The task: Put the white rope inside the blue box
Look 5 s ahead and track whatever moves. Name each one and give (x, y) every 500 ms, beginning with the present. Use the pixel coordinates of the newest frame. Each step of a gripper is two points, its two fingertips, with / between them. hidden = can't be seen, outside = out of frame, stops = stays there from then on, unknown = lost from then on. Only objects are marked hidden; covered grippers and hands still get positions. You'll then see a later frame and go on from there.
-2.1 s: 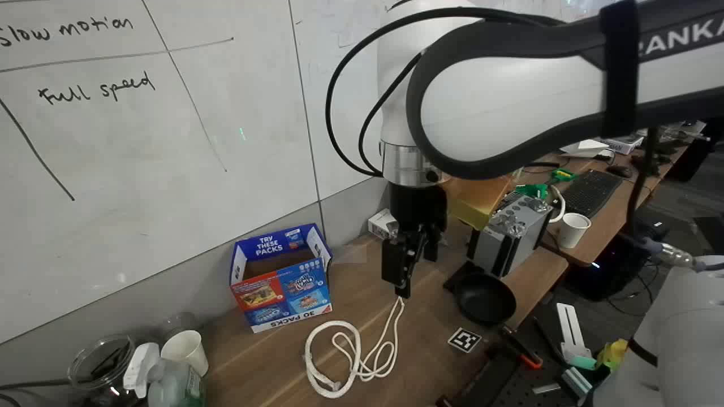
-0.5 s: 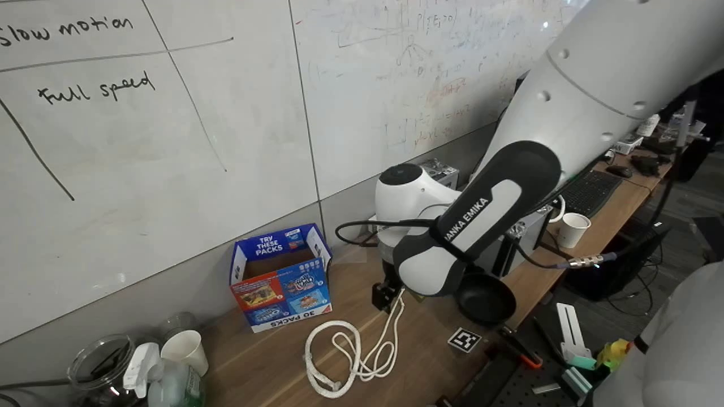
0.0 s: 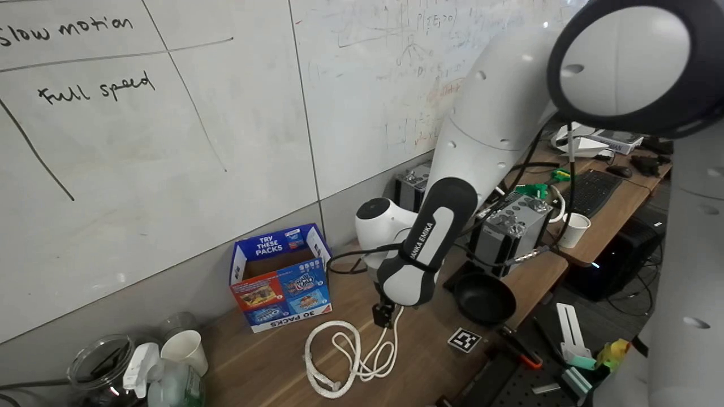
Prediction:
gripper: (404, 299)/(389, 325) (379, 308)/(376, 337) (366, 325)/(373, 353) (370, 337)/(382, 364) (371, 338)/(383, 366) (371, 343)/(381, 371) (371, 348)/(379, 378) (370, 347)/(379, 377) (372, 347)/(381, 377) (371, 347)/(380, 377) (371, 353)/(375, 369)

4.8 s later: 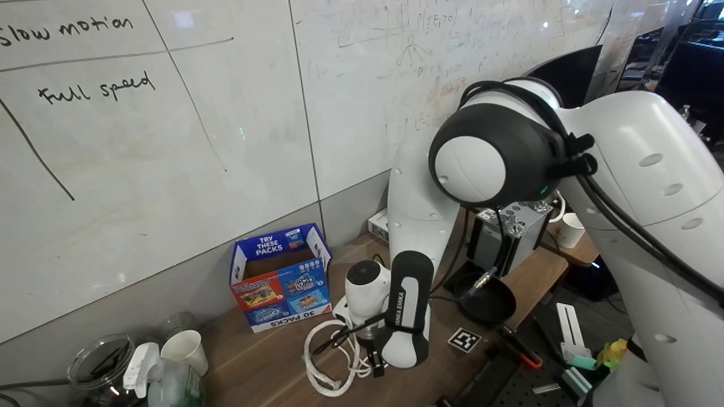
white rope: (348, 352) (345, 351) (345, 350) (335, 327) (331, 287) (324, 251) (308, 244) (308, 250) (310, 256) (310, 260) (312, 266)
gripper: (371, 350)/(376, 372) (372, 358)/(373, 363) (374, 357)/(375, 361) (355, 298)/(353, 300) (327, 235)/(325, 237) (302, 188)/(299, 191) (285, 166)/(282, 169) (280, 171)/(277, 173) (280, 191)/(277, 194) (275, 202)/(272, 204) (282, 204)/(266, 214)

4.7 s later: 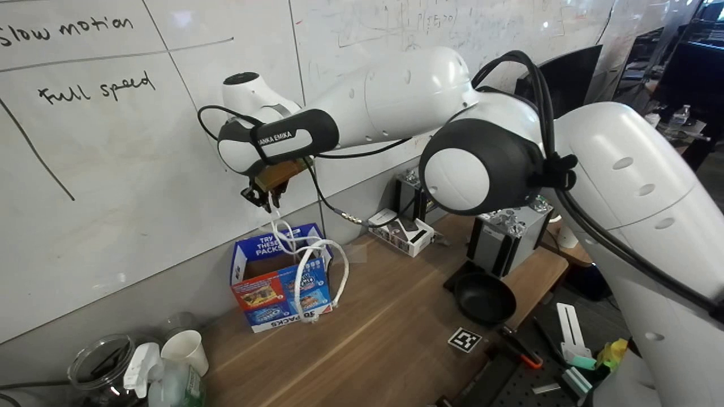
white rope: (310, 262) (314, 269) (317, 276) stops
gripper: (277, 205)/(270, 209) (286, 201)/(265, 215) (303, 192)/(276, 209) (311, 202)/(279, 214) (321, 224)/(290, 228) (326, 237)/(298, 236) (326, 242)/(299, 238) (328, 246)/(301, 240) (329, 249)/(304, 243) (323, 251)/(313, 249) (317, 249)/(313, 248)

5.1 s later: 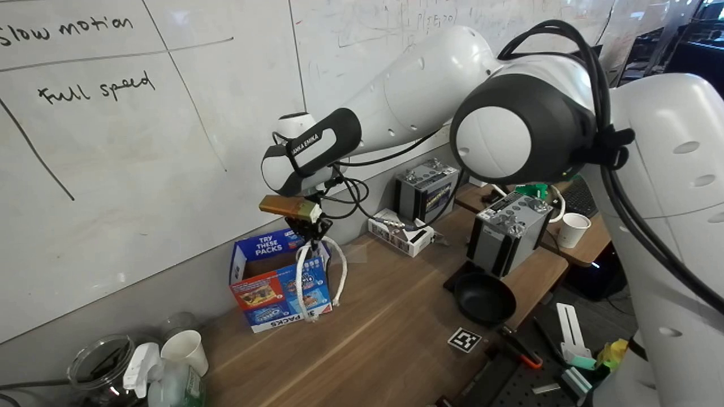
white rope: (317, 277) (303, 260) (294, 254) (296, 272) stops
gripper: (316, 248)/(311, 247) (297, 229)/(292, 228) (282, 192)/(276, 191) (271, 163)/(265, 161) (268, 164)/(262, 163) (274, 200)/(268, 199) (293, 224)/(287, 223) (296, 226)/(291, 226) (297, 232)/(286, 230) (304, 237)/(276, 237) (307, 243)/(277, 245)

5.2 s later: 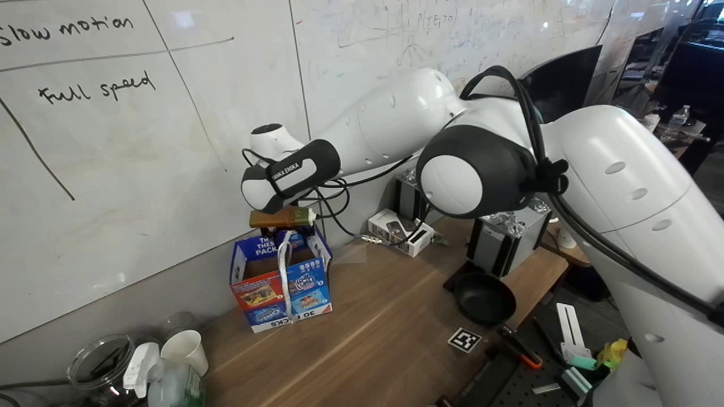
white rope: (294, 272) (294, 273) (291, 272) (274, 258) (261, 231) (264, 201) (269, 206) (277, 221) (279, 231) hidden hidden
gripper: (307, 244)/(280, 246) (298, 244)/(288, 245) (292, 242)/(288, 243) (271, 224)/(267, 224) (249, 187)/(244, 187) (250, 141)/(245, 141) (257, 151)/(252, 150) (266, 173)/(262, 173) (271, 186)/(266, 185) (278, 190)/(255, 188) (304, 191)/(267, 199)

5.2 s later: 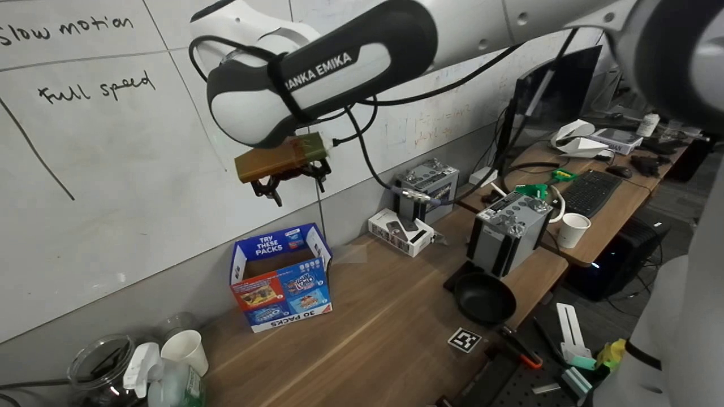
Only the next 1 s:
gripper: (321, 188)/(283, 201) (375, 194)/(338, 219) (440, 209)/(409, 242)

